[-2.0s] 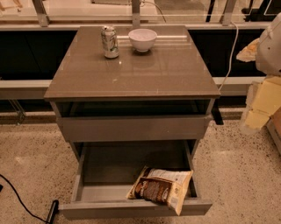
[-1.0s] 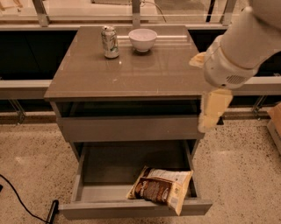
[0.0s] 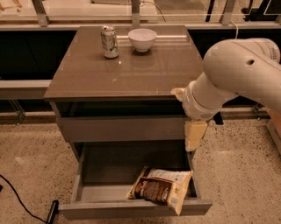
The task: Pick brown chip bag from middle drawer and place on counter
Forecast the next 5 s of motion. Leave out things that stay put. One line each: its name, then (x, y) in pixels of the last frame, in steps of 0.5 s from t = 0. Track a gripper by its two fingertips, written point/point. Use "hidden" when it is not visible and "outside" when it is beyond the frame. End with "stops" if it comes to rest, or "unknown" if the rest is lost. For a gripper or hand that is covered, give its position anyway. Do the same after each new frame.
brown chip bag: (161, 187) (161, 187) (161, 187) (161, 187) (161, 187) (161, 187) (161, 187) (161, 188) (160, 189) (158, 185) (160, 178)
robot gripper: (171, 92)/(189, 151) (176, 110)/(202, 163) (180, 119)/(209, 171) (177, 130)/(209, 177) (174, 141)/(209, 183) (171, 151)/(208, 189) (168, 161)/(206, 196) (167, 167)/(200, 197) (168, 177)/(186, 194) (171, 176)/(178, 183) (169, 164)/(175, 172)

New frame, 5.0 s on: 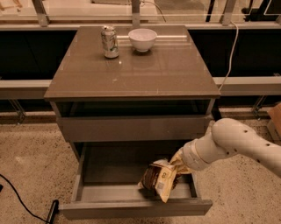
brown chip bag: (160, 178) (152, 168) (152, 154) (151, 127) (149, 100) (149, 76) (151, 61) (148, 52) (151, 41) (153, 39) (156, 42)
robot gripper: (169, 164)/(175, 172) (167, 151)/(175, 159) (166, 133)/(176, 141) (163, 97)/(175, 104) (159, 60)/(174, 67) (156, 30)/(172, 36) (155, 11)/(172, 17) (154, 5)/(171, 12) (157, 0)/(174, 6) (158, 0)/(175, 6) (157, 3)/(173, 11)

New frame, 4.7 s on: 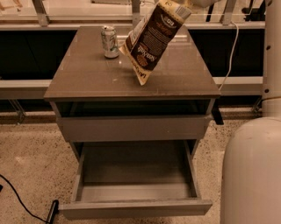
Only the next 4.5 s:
brown chip bag: (154, 39) (158, 44) (161, 47) (165, 50) (169, 53) (170, 55) (169, 56) (170, 56) (170, 58) (170, 59)
robot gripper: (159, 0)/(175, 7) (156, 5)/(171, 13) (162, 11)/(176, 19) (171, 17)/(183, 25) (181, 23)/(191, 31) (176, 2)/(194, 33) (172, 0)/(195, 36) (170, 1)/(198, 37) (169, 2)/(204, 41) (168, 3)/(209, 43)

